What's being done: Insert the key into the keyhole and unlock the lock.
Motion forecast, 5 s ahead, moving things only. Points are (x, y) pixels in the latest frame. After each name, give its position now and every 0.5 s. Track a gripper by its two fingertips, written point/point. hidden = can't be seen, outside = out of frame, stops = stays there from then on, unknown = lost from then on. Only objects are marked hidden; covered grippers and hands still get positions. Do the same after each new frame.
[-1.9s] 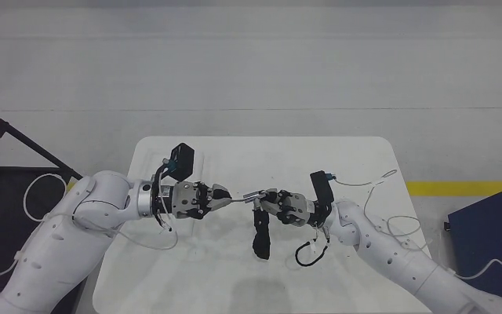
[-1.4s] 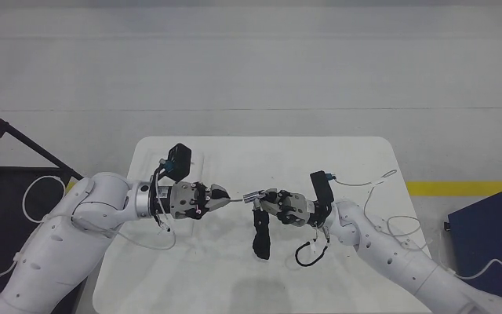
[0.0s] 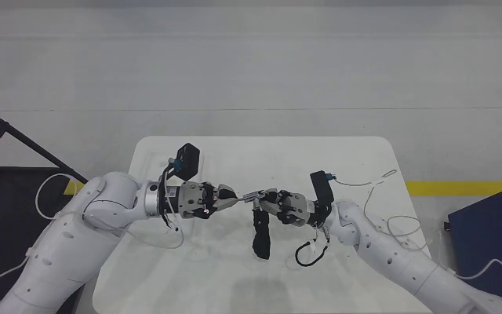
robot's left gripper: (239, 199)/(239, 200) (246, 200)/(246, 201) (246, 189)/(247, 218) (226, 172)/(229, 224) (217, 172)/(224, 228) (229, 186)/(232, 219) (236, 200)/(236, 201) (239, 199)/(239, 199) (242, 201)/(243, 203) (222, 180)/(235, 238) (219, 175)/(215, 222)

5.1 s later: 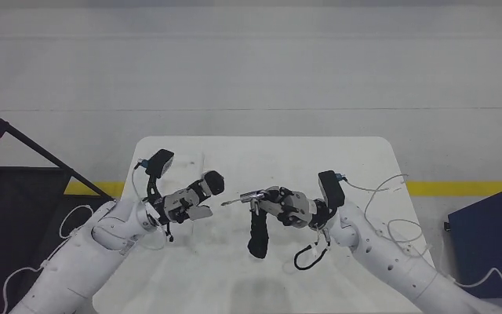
small silver key: (232, 202) (232, 206) (232, 206) (232, 206) (233, 206) (233, 207) (233, 209) stops
robot's left gripper: (222, 178)/(209, 213) (211, 161)/(189, 174) (223, 180)/(213, 188) (225, 198)/(195, 169) (233, 212)/(208, 172) (236, 213)/(224, 191) (235, 213)/(235, 212) (240, 216)/(240, 216) (241, 215)/(241, 215) (242, 214)/(241, 215) (241, 203)/(234, 224)

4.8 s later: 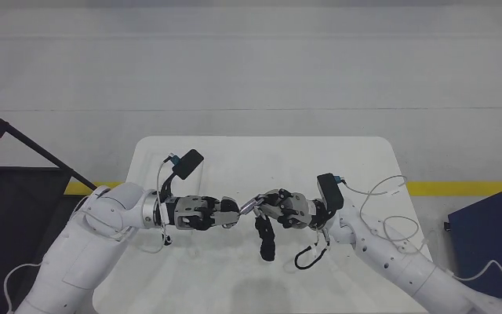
small silver key: (234, 216) (233, 208) (237, 177) (232, 157) (225, 158) (223, 159) (226, 158) (229, 156) (237, 156) (252, 157) (267, 159)
black fabric-covered chain lock: (264, 227) (262, 224) (264, 202) (257, 187) (251, 187) (251, 189) (251, 191) (251, 195) (253, 200) (257, 202) (261, 204)
robot's left gripper: (241, 214)/(241, 216) (235, 192)/(220, 228) (223, 177)/(211, 218) (239, 185)/(231, 237) (250, 186)/(240, 239) (257, 187)/(246, 238) (264, 203)/(259, 232) (262, 217)/(261, 218) (253, 221)/(253, 222) (236, 212)/(236, 213) (248, 218)/(248, 218)
robot's right gripper: (257, 202)/(257, 201) (257, 202)/(257, 201) (271, 168)/(271, 168) (259, 152)/(259, 152) (251, 154)/(251, 154) (247, 158)/(247, 158) (250, 158)/(250, 157) (254, 155)/(254, 154) (264, 154)/(264, 153) (275, 156)/(275, 156) (286, 160)/(286, 159)

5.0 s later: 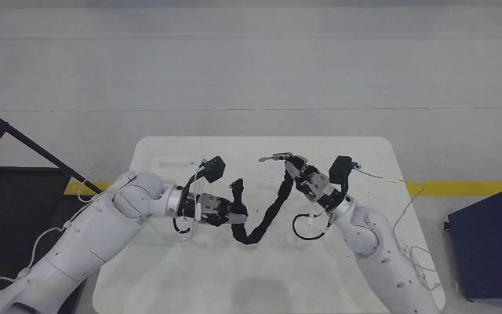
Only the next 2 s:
small silver key: (267, 159) (271, 172) (275, 185) (270, 190) (264, 187)
black fabric-covered chain lock: (261, 204) (267, 208) (274, 211) stops
robot's left gripper: (248, 218)/(248, 218) (262, 216)/(262, 216) (266, 208)/(267, 209) (264, 203)/(264, 203) (249, 188)/(267, 198)
robot's right gripper: (286, 160)/(286, 159) (295, 163)/(296, 163) (286, 182)/(287, 181) (285, 193)/(285, 193) (275, 203)/(299, 183)

